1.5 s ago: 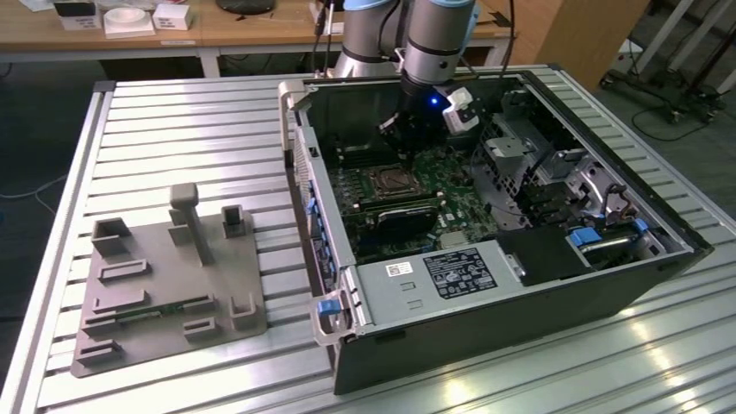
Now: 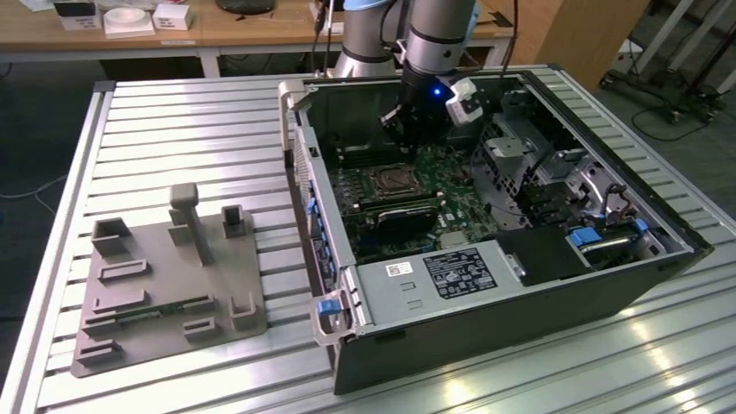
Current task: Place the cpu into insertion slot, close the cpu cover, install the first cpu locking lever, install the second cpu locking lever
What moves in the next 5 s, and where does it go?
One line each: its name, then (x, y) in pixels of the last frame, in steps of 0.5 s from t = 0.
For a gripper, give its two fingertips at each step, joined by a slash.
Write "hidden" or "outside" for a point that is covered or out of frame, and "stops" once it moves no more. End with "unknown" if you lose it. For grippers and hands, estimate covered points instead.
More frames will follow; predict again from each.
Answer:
gripper: (408, 162)/(408, 162) (410, 164)/(410, 164) (412, 169)/(412, 169) (414, 172)/(414, 172) (415, 171)/(415, 171) (416, 173)/(416, 173) stops

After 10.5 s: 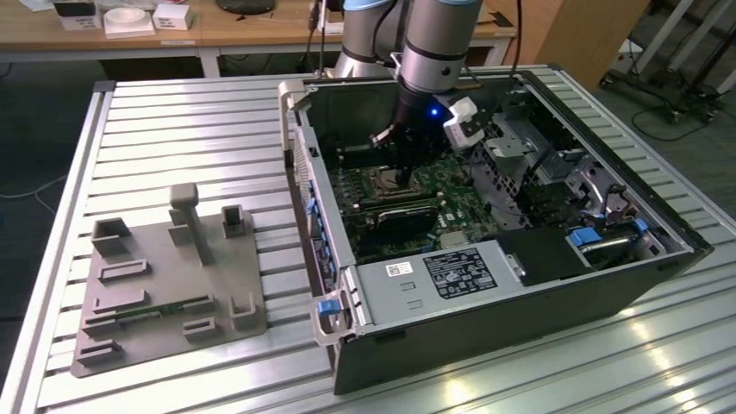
metal CPU locking lever: (408, 182) (406, 183) (404, 184) (402, 186) (400, 188) (399, 189) stops
gripper: (402, 186)/(402, 186) (399, 186)/(399, 186) (396, 187)/(396, 187) (392, 189)/(392, 189) (390, 192)/(390, 192) (387, 195)/(387, 195) stops

